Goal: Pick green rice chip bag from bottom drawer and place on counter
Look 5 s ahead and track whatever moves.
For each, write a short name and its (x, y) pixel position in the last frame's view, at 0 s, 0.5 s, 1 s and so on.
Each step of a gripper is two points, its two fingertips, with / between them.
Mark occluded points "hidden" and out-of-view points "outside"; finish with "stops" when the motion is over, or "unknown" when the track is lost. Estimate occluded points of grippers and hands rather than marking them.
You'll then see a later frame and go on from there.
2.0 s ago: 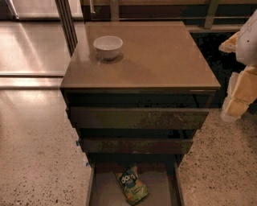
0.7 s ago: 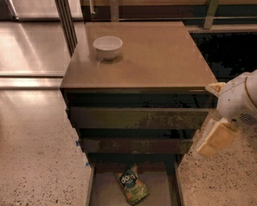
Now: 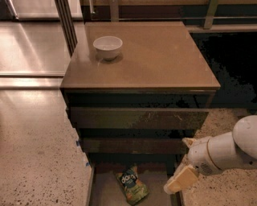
robot gripper: (166, 190)/(183, 140) (167, 192)/(186, 142) (171, 203)/(194, 160) (169, 202)/(193, 170) (165, 200)/(185, 177) (163, 203)/(182, 182) (160, 204)/(180, 187) (151, 198)/(166, 179) (139, 190)/(153, 171) (139, 190)/(154, 171) (135, 189)/(151, 172)

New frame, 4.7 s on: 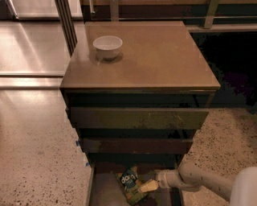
green rice chip bag: (133, 185) (133, 185) (133, 185) (132, 185) (132, 185) (131, 186) (130, 186) (129, 186) (132, 185) (134, 183) (133, 178)
robot gripper: (139, 190)/(154, 171) (133, 189)/(149, 172) (128, 189)/(145, 173) (126, 190)/(142, 174) (127, 188)/(139, 176) (129, 186)/(136, 178) (130, 185)/(135, 180) (130, 184)/(133, 181) (132, 183)/(136, 180) (134, 181)/(138, 177) (134, 176)/(137, 172)

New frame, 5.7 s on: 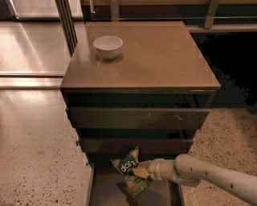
green rice chip bag: (133, 171) (134, 165) (135, 159) (140, 147) (142, 143) (146, 135) (153, 119) (161, 99) (169, 79) (169, 70) (169, 60)
robot gripper: (133, 170)/(136, 165) (134, 165)/(138, 159) (136, 159)/(140, 152) (141, 147)/(145, 139) (143, 143)/(147, 134) (148, 135)/(151, 126) (155, 120)/(159, 109) (163, 100)/(167, 89) (171, 80)/(176, 69) (171, 70)/(176, 60) (171, 60)/(177, 51)

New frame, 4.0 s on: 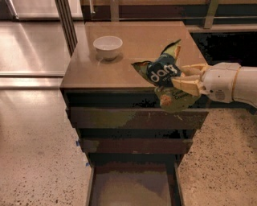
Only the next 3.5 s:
green rice chip bag: (169, 79) (169, 70) (169, 60) (170, 50) (174, 39) (175, 39) (175, 39) (174, 50)
robot gripper: (171, 80)/(176, 69) (171, 70)/(176, 60) (171, 60)/(177, 51) (173, 49)/(178, 40) (177, 38)/(183, 31) (178, 38)/(184, 30) (178, 38)/(184, 30) (176, 40)/(185, 30)

